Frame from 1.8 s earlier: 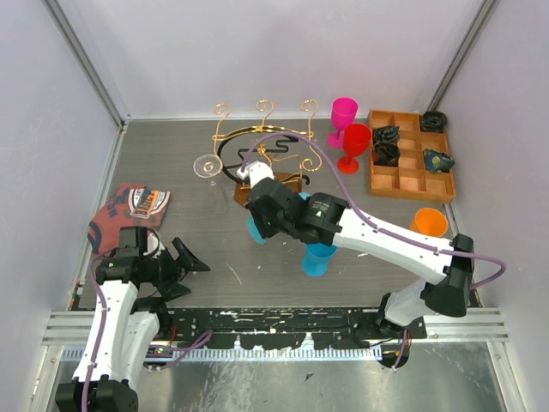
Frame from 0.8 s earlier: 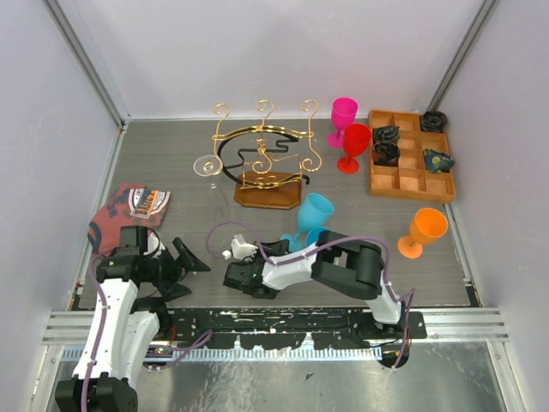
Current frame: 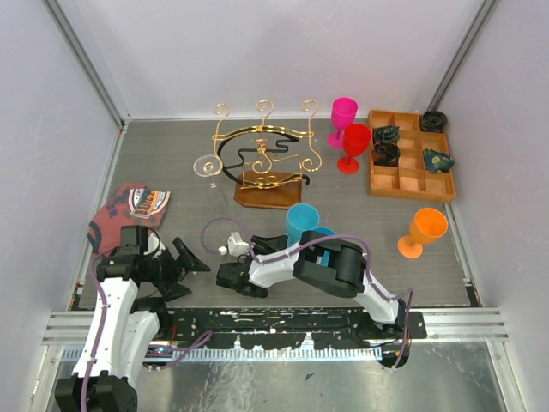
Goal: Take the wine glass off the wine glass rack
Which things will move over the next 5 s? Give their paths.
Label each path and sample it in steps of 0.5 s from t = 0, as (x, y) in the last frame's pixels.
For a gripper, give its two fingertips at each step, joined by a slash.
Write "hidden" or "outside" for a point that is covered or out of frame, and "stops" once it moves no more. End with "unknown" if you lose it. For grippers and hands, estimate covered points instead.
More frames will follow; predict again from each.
light blue plastic goblet: (300, 225) (292, 229) stops
robot's left gripper: (191, 290)/(208, 269) (191, 290)/(208, 269) (188, 286)/(206, 265) (175, 237)/(189, 222) (175, 185)/(190, 165) (187, 165)/(194, 151) (193, 162)/(197, 151) (202, 160)/(203, 159) (204, 159)/(204, 159) (206, 159)/(206, 159) (212, 155)/(212, 155)
robot's right gripper: (281, 243)/(285, 236) (270, 251)/(277, 242) (244, 277)/(253, 267) (228, 264)/(240, 254) (240, 242)/(254, 233) (255, 229)/(270, 222) (269, 223)/(284, 216) (282, 219)/(298, 214) (287, 218)/(302, 213) stops

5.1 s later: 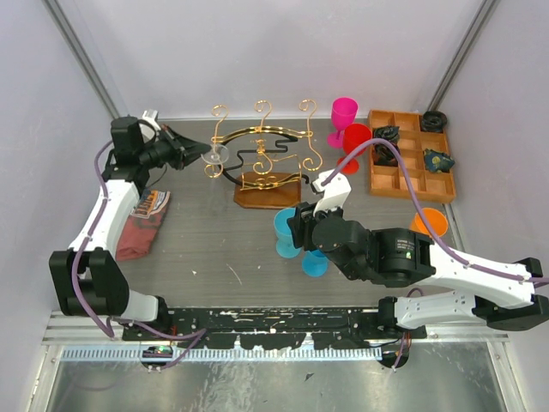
clear wine glass: (220, 185) (179, 159) (148, 157) (115, 174) (111, 161) (96, 142) (135, 118) (215, 98) (247, 109) (258, 115) (275, 107)
robot's left gripper: (209, 147)/(209, 147) (171, 119)/(171, 119) (165, 121)/(165, 121) (143, 145)/(143, 145) (144, 137)/(144, 137) (143, 129)/(143, 129) (192, 115)/(192, 115) (252, 134)/(252, 134) (275, 153)/(275, 153) (283, 157)/(283, 157) (283, 150)/(280, 168)
robot's right gripper: (289, 219)/(304, 214) (292, 219)/(307, 214) (279, 225)/(294, 218) (270, 240)/(284, 231) (266, 237)/(279, 228) (257, 214)/(270, 207) (285, 144)/(302, 139) (259, 120)/(293, 99) (225, 91)/(261, 66) (227, 93)/(255, 74) (237, 86)/(260, 73)

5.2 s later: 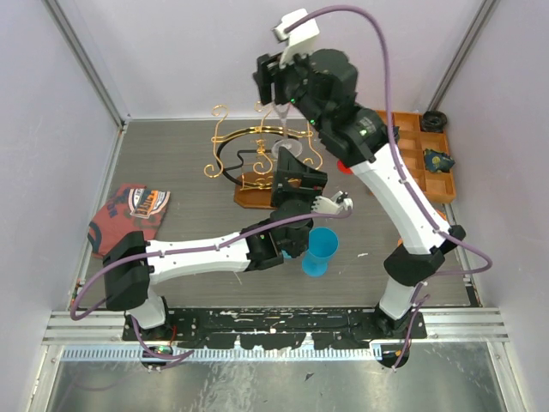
clear wine glass: (280, 105) (322, 141) (363, 177) (361, 192) stops
robot's left gripper: (282, 149)/(278, 171) (271, 138)/(274, 162) (201, 103)/(238, 125) (202, 135)/(237, 158) (191, 140)/(227, 161) (188, 139)/(225, 159) (184, 143)/(221, 162) (181, 154)/(219, 170) (176, 154)/(212, 158) (135, 149)/(166, 137) (140, 157)/(170, 144)
robot's right gripper: (256, 72)/(280, 61) (366, 51)/(395, 49) (360, 132)/(382, 132) (363, 161)/(384, 164) (360, 165)/(381, 167) (360, 164)/(380, 167) (356, 162)/(388, 168) (364, 158)/(397, 165) (362, 141)/(399, 146) (345, 100)/(382, 102) (347, 110)/(380, 114)

